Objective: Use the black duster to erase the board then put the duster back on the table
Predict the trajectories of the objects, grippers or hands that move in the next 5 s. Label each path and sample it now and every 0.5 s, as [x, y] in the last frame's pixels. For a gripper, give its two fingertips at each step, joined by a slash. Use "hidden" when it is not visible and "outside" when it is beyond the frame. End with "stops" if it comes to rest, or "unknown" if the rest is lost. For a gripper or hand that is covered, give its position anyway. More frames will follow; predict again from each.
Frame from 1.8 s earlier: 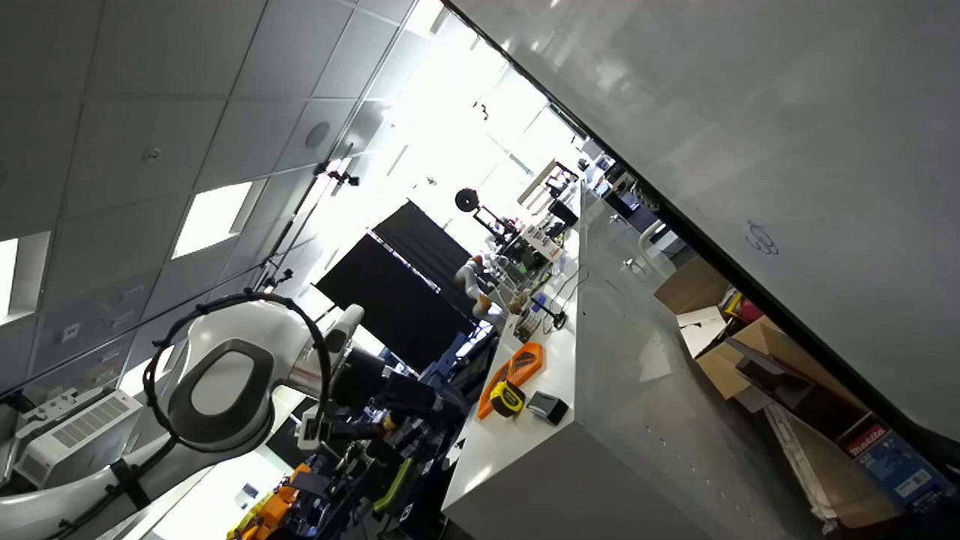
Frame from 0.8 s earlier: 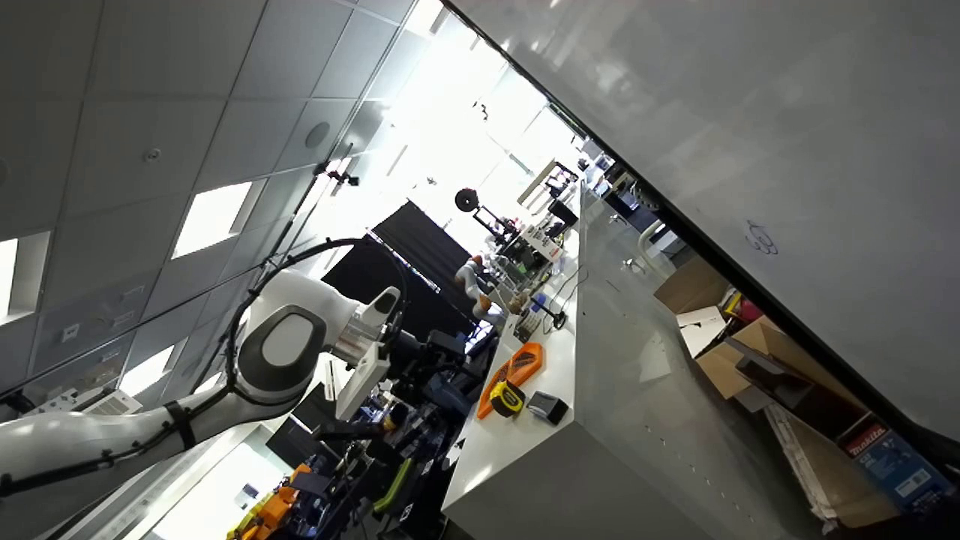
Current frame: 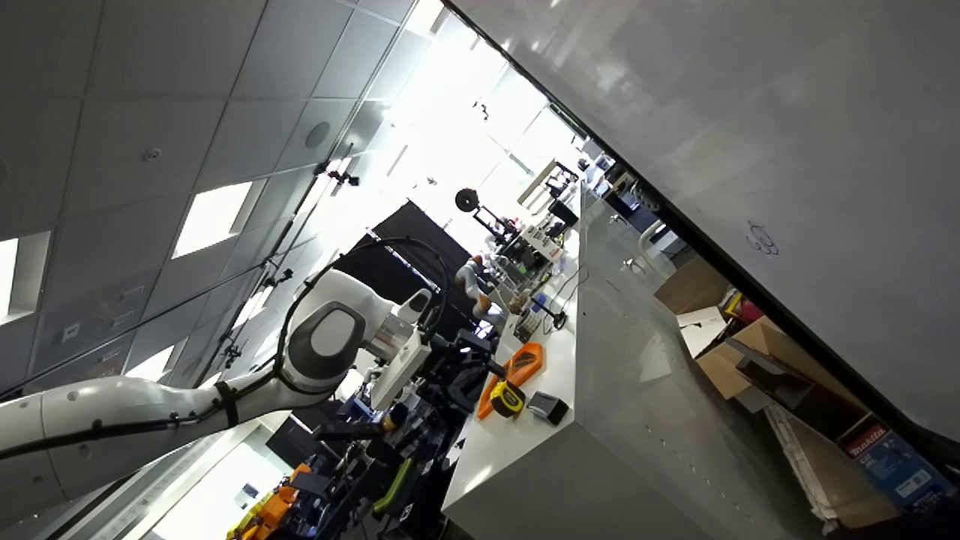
black duster: [547, 408] [547, 408] [547, 408] [547, 408] [547, 408] [547, 408] [547, 408] [547, 406] [543, 389] [524, 348] [527, 315]
gripper: [504, 373]/[475, 405] [502, 371]/[478, 411] [514, 362]/[496, 403] [528, 373]/[508, 411] [536, 375]/[516, 411] [544, 375]/[526, 410] [550, 381]/[531, 415] [551, 390]/[538, 414] [552, 384]/[542, 404] [528, 331]/[522, 354] [522, 296]/[522, 322]

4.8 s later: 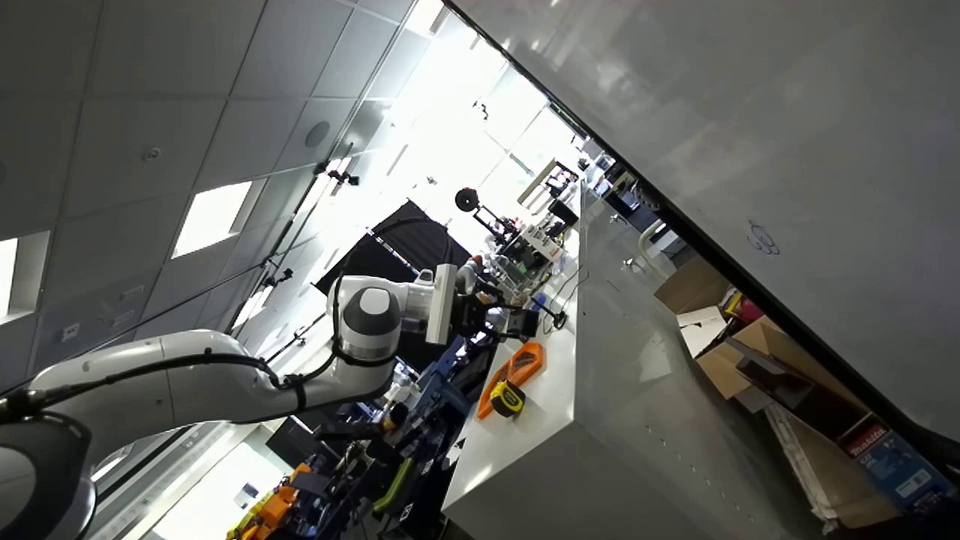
black duster: [513, 322] [549, 304] [585, 285] [590, 273] [590, 260] [613, 257] [670, 265] [674, 259] [682, 257] [705, 258] [716, 249]
gripper: [520, 308]/[518, 333] [535, 277]/[538, 306] [577, 258]/[581, 292] [586, 259]/[590, 294] [573, 240]/[586, 272] [599, 243]/[615, 274] [655, 249]/[673, 280] [657, 247]/[676, 278] [655, 243]/[677, 270] [679, 246]/[703, 273] [699, 239]/[723, 268]

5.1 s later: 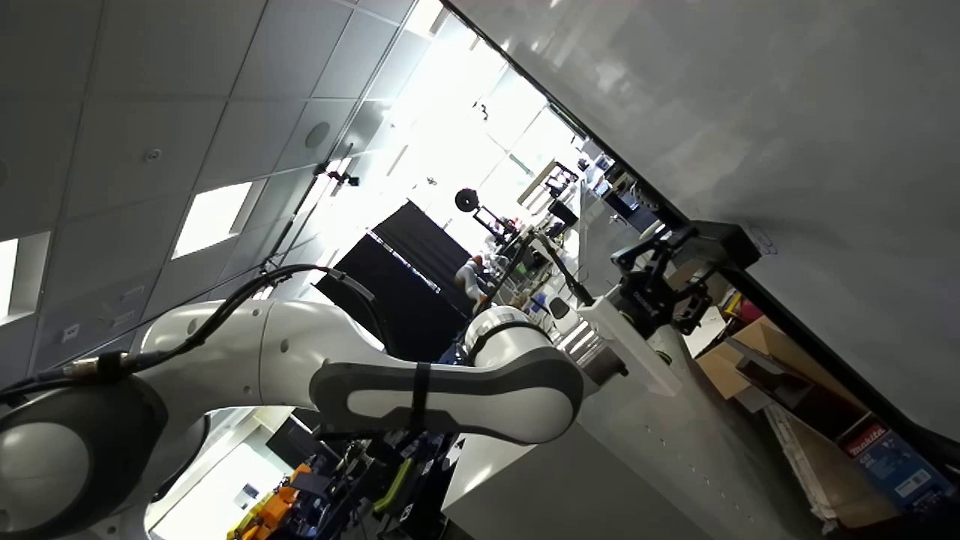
black duster: [717, 246] [697, 222] [704, 219] [719, 225] [757, 250] [799, 275] [793, 273] [733, 235] [689, 201] [675, 195] [665, 191]
gripper: [696, 233]/[720, 261] [676, 210]/[700, 236] [686, 207]/[710, 232] [693, 212]/[718, 237] [733, 236]/[757, 265] [785, 266]/[808, 298] [777, 262]/[799, 294] [703, 215]/[723, 245] [674, 192]/[695, 221] [672, 192]/[695, 221] [639, 183]/[664, 206]

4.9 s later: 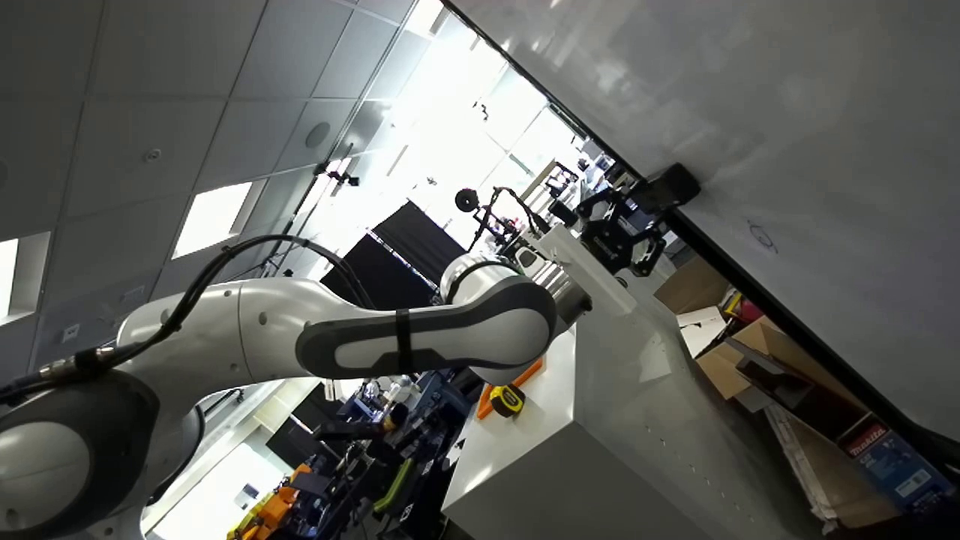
black duster: [665, 191] [666, 192] [692, 208] [719, 224] [737, 235] [755, 245] [804, 280] [807, 281] [755, 250] [712, 218] [702, 212]
gripper: [646, 185]/[670, 209] [639, 183]/[667, 204] [674, 198]/[703, 222] [706, 215]/[730, 244] [712, 216]/[734, 246] [727, 226]/[749, 257] [783, 266]/[805, 300] [788, 269]/[809, 303] [732, 236]/[753, 267] [684, 200]/[707, 228] [682, 197]/[705, 225]

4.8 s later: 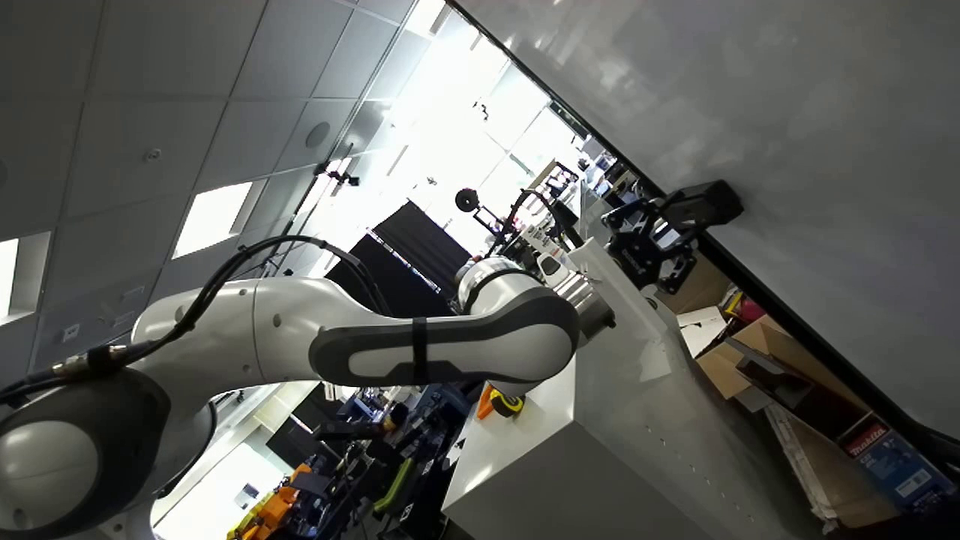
black duster: [701, 207] [703, 223] [665, 279] [641, 278] [622, 288] [616, 318] [594, 350] [558, 365] [539, 369] [538, 377] [538, 387]
gripper: [681, 197]/[704, 225] [686, 215]/[707, 243] [649, 266]/[663, 294] [629, 264]/[637, 294] [609, 268]/[613, 298] [609, 296]/[607, 324] [595, 331]/[588, 357] [560, 348]/[550, 371] [539, 349]/[528, 372] [542, 368]/[530, 390] [541, 372]/[529, 393]

